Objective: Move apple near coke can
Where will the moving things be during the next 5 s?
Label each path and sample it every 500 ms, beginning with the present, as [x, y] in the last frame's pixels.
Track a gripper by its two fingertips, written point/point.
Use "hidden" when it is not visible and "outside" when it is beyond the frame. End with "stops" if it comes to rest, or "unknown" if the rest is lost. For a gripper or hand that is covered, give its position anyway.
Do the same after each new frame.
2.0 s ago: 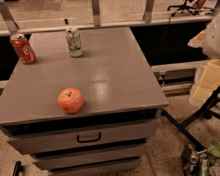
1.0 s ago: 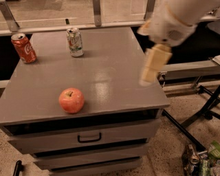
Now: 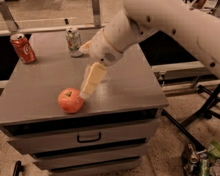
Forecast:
robot gripper: [84, 96]/[80, 50] [81, 108]/[76, 62] [81, 119]/[74, 72] [69, 115]/[64, 82] [63, 110]/[60, 88] [62, 109]/[60, 89] [62, 109]/[59, 89] [62, 109]/[59, 90] [64, 114]/[59, 84] [67, 122]/[60, 75] [70, 125]/[62, 72]

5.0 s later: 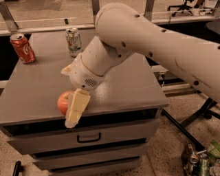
red apple: [70, 104] [70, 104] [70, 104] [67, 102] [57, 94] [55, 77] [56, 65] [53, 60] [46, 60] [41, 60] [37, 60]
robot gripper: [70, 125]/[62, 72] [73, 127]/[66, 79] [69, 122]/[64, 87] [63, 114]/[59, 90] [53, 105]/[49, 83] [50, 87]/[48, 67] [51, 73]/[51, 55] [47, 67]/[50, 50] [38, 66]/[44, 49] [33, 66]/[40, 49] [29, 67]/[36, 48]

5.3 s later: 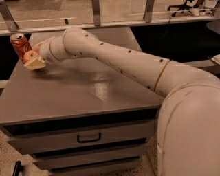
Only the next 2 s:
robot gripper: [26, 67]/[33, 48] [26, 70]/[36, 46] [25, 77]/[43, 37] [36, 68]/[51, 25] [46, 59]/[60, 14]

